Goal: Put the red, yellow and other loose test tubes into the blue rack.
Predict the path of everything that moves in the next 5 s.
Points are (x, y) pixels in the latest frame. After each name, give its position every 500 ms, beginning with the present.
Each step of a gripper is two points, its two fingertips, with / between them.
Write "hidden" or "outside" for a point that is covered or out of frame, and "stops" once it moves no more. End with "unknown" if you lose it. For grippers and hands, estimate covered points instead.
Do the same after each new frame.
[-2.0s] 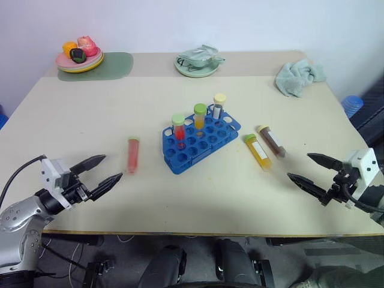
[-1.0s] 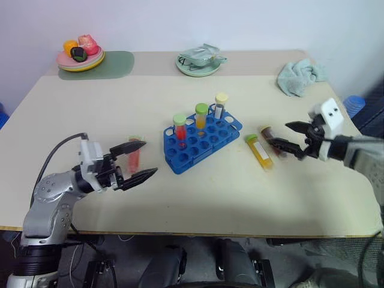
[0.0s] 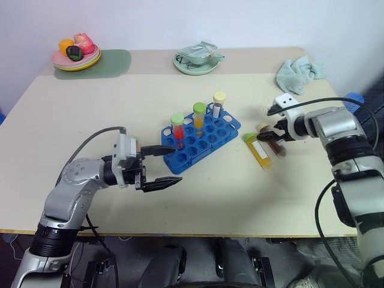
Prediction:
brown test tube with cream cap: (272, 140) (275, 137) (226, 112) (225, 106) (222, 108) (221, 109) (219, 118) (223, 118) stops
yellow test tube with green cap: (258, 151) (258, 151) (257, 151) (250, 148) (245, 147) (245, 147) (245, 147) (250, 148) (250, 148) (247, 149) (239, 158)
red test tube with green cap: (131, 155) (131, 155) (130, 155) (125, 157) (121, 157) (121, 157) (121, 157) (125, 157) stops
left gripper: (177, 149)/(183, 178) (176, 151)/(182, 180) (172, 143)/(182, 169) (166, 141)/(176, 166) (164, 140)/(176, 165) (163, 137)/(177, 160) (166, 136)/(179, 160) (169, 136)/(182, 160) (175, 136)/(187, 160) (172, 140)/(185, 163) (169, 140)/(183, 164)
right gripper: (256, 137)/(274, 126) (259, 134)/(268, 127) (213, 104)/(227, 94) (218, 91)/(235, 91) (216, 94)/(232, 94) (215, 95)/(230, 96) (215, 86)/(236, 76) (244, 113)/(262, 101) (241, 142)/(256, 136) (235, 147)/(247, 139) (228, 160)/(236, 149)

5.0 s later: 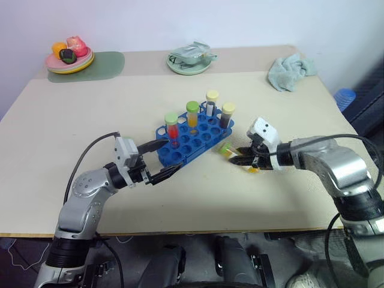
brown test tube with cream cap: (226, 118) (223, 118) (220, 117) (217, 118) (217, 119) (218, 119) (220, 120) (219, 121) (218, 122) (220, 121) (222, 120)
yellow test tube with green cap: (239, 158) (206, 96) (202, 113) (199, 118) (200, 119) (201, 120) (202, 121) (200, 123) (200, 125) (201, 131) (203, 133)
red test tube with green cap: (127, 156) (125, 157) (122, 157) (119, 158) (119, 159) (120, 160) stops
left gripper: (169, 140)/(183, 164) (158, 138)/(173, 158) (152, 136)/(168, 155) (150, 133)/(165, 154) (149, 131)/(166, 152) (149, 130)/(166, 151) (149, 129)/(166, 150) (150, 129)/(166, 150) (151, 129)/(167, 150) (147, 128)/(164, 146) (133, 121)/(145, 134)
right gripper: (228, 160)/(236, 149) (195, 91)/(211, 85) (193, 108)/(208, 105) (191, 112)/(206, 111) (192, 114)/(206, 113) (194, 116)/(208, 115) (194, 116)/(208, 115) (193, 119)/(207, 117) (192, 121)/(206, 119) (189, 121)/(208, 112) (202, 130)/(221, 111)

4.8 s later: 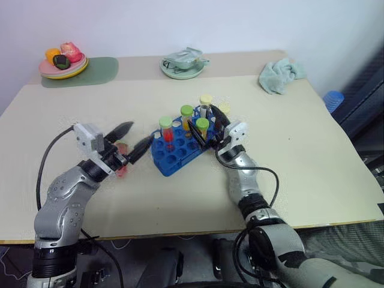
brown test tube with cream cap: (221, 119) (223, 120) (226, 121) stops
yellow test tube with green cap: (202, 133) (204, 133) (207, 133) stops
red test tube with green cap: (121, 160) (123, 158) (126, 156) (128, 155) (130, 153) (125, 153) (133, 142) (162, 108) (190, 95) (201, 103) (194, 116)
left gripper: (134, 122)/(154, 135) (132, 121)/(131, 132) (131, 124)/(116, 134) (136, 134)/(118, 143) (134, 142)/(122, 148) (128, 144)/(120, 147) (138, 129)/(138, 132) (161, 94)/(171, 96) (184, 82)/(197, 85) (194, 89)/(209, 93) (188, 103)/(202, 108)
right gripper: (188, 119)/(211, 104) (223, 146)/(236, 122) (246, 162)/(252, 131) (240, 158)/(244, 124) (235, 156)/(238, 121) (234, 155)/(237, 121) (232, 153)/(236, 121) (236, 146)/(250, 117) (246, 145)/(268, 123) (240, 142)/(265, 120) (238, 145)/(263, 124)

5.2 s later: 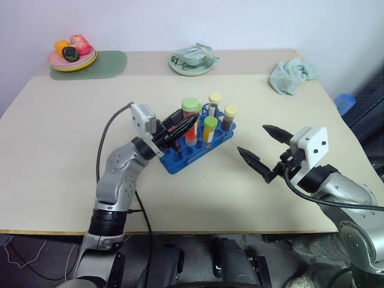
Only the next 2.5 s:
red test tube with green cap: (191, 122) (185, 131) (187, 133) (186, 138) (184, 147) (185, 147)
left gripper: (185, 109)/(199, 113) (180, 119)/(193, 124) (182, 122)/(196, 127) (181, 129)/(194, 134) (179, 128)/(193, 146) (131, 154)/(146, 169)
right gripper: (237, 147)/(262, 125) (236, 150)/(262, 130) (233, 151)/(259, 130) (233, 149)/(259, 128) (232, 149)/(257, 129) (251, 170)/(271, 149)

